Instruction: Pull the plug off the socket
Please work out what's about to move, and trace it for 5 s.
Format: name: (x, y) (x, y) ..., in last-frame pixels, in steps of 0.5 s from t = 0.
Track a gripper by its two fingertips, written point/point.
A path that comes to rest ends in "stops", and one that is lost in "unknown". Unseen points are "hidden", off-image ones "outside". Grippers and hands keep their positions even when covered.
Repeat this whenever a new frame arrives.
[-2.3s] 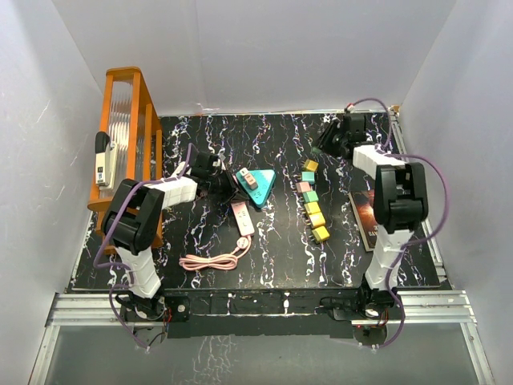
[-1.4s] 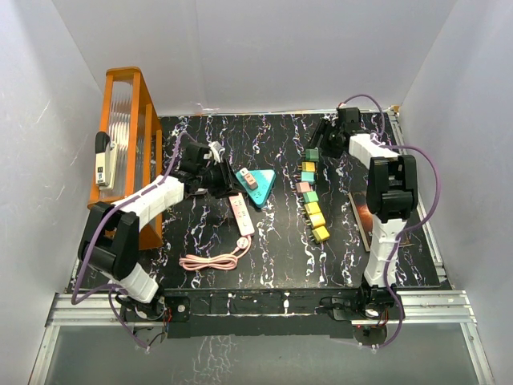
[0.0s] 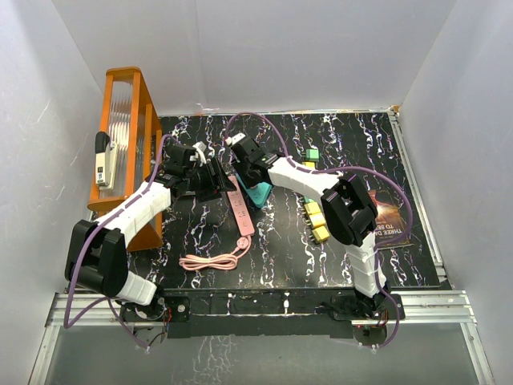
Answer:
pink plug: hidden hidden hidden (264, 168) (277, 154) (297, 133) (308, 133) (308, 144) (311, 145) (311, 145) hidden
teal triangular socket: (256, 187) (258, 184) stops
robot's left gripper: (224, 194)/(236, 188) (239, 192)/(247, 184) (250, 188)/(257, 179) (261, 190)/(267, 184) (261, 191)/(264, 187) (259, 190)/(262, 186) (259, 193)/(263, 191) stops
robot's right gripper: (248, 180)/(252, 178) (261, 167)/(266, 167) (260, 168)/(264, 168) (260, 167)/(264, 167) (261, 167)/(265, 168) (288, 129)/(292, 129) (306, 134)/(310, 136) (305, 140)/(308, 142) (304, 137)/(318, 141) (252, 151)/(265, 151) (253, 160)/(262, 160)

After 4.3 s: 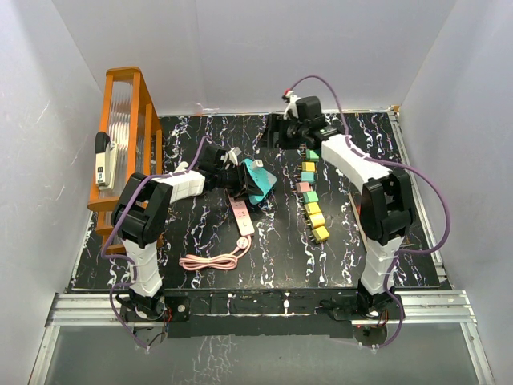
white plug: (257, 164) (257, 164) (257, 164) (267, 151) (292, 118) (311, 134) (309, 129) (310, 137) stops
robot's left gripper: (259, 197)/(263, 194) (259, 197)/(263, 194) (259, 197)/(263, 194) (260, 198)/(264, 195) (263, 196)/(267, 193) (262, 193)/(268, 190) (254, 192)/(265, 188) (247, 187)/(261, 183) (241, 179)/(257, 176) (222, 174)/(243, 173) (178, 120)/(209, 127)
robot's right gripper: (259, 144)/(274, 144) (254, 158)/(263, 158) (252, 165)/(258, 165) (255, 164)/(259, 164) (291, 113)/(295, 113) (309, 131)/(313, 133) (307, 125)/(311, 126) (306, 133)/(310, 134) (305, 136)/(312, 138) (313, 131)/(327, 135) (293, 121)/(319, 118)

